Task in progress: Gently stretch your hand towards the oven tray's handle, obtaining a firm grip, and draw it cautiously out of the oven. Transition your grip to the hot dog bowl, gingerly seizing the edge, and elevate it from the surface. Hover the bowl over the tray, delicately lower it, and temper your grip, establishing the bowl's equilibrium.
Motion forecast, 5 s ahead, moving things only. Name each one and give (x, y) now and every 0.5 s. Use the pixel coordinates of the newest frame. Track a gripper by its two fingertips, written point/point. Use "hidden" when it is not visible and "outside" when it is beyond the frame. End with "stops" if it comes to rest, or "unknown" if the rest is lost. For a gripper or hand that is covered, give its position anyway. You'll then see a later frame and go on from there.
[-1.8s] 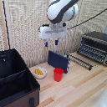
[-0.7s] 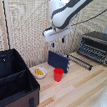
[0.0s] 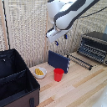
gripper: (66, 39)/(58, 44) (68, 38)/(61, 44) (72, 36)/(66, 44) (78, 36)/(73, 44) (82, 36)/(77, 44) (84, 38)/(79, 46) (86, 42)/(82, 49) (90, 44)/(85, 51) (94, 46)/(89, 53) (95, 48)/(92, 51) (95, 48)/(94, 49)

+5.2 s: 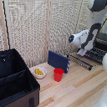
metal oven tray: (99, 47) (99, 47) (97, 48) (94, 49) (91, 50) stops
gripper: (94, 48)/(93, 50) (94, 49)/(94, 50) (92, 50)/(91, 51) (86, 52)/(85, 53) (83, 54)/(82, 55) (83, 52)/(80, 58) (82, 46)/(78, 53) (82, 40)/(77, 47) (83, 34)/(77, 42) (79, 34)/(72, 41) (74, 37)/(66, 43)

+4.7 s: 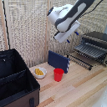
gripper: (77, 35)/(70, 42) (72, 37)/(64, 43) (66, 38)/(57, 42) (60, 40)/(50, 42) (54, 46)/(44, 47) (51, 53)/(42, 55) (49, 60)/(40, 61) (49, 65)/(40, 67) (52, 67)/(42, 69) (55, 68)/(45, 70) (55, 70)/(46, 73)

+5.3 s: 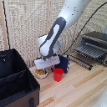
white bowl with hot dog: (41, 73) (43, 73) (40, 69) (37, 61) (38, 48) (42, 37) (48, 28) (56, 23) (67, 20) (79, 23) (85, 30)
gripper: (53, 71)/(47, 73) (50, 72)/(49, 72) (47, 67)/(46, 67) (44, 60)/(44, 60) (45, 48)/(45, 48) (49, 36)/(49, 36) (55, 28)/(55, 28) (63, 23)/(63, 23) (73, 21)/(73, 21) (86, 24)/(85, 24) (95, 32)/(95, 32)

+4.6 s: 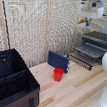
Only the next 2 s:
white bowl with hot dog: (81, 24) (86, 32) (88, 40) (88, 44) (89, 47)
gripper: (88, 25)/(87, 25) (96, 33)/(96, 33) (95, 41)/(95, 41) (96, 46)/(96, 46) (96, 49)/(96, 48)

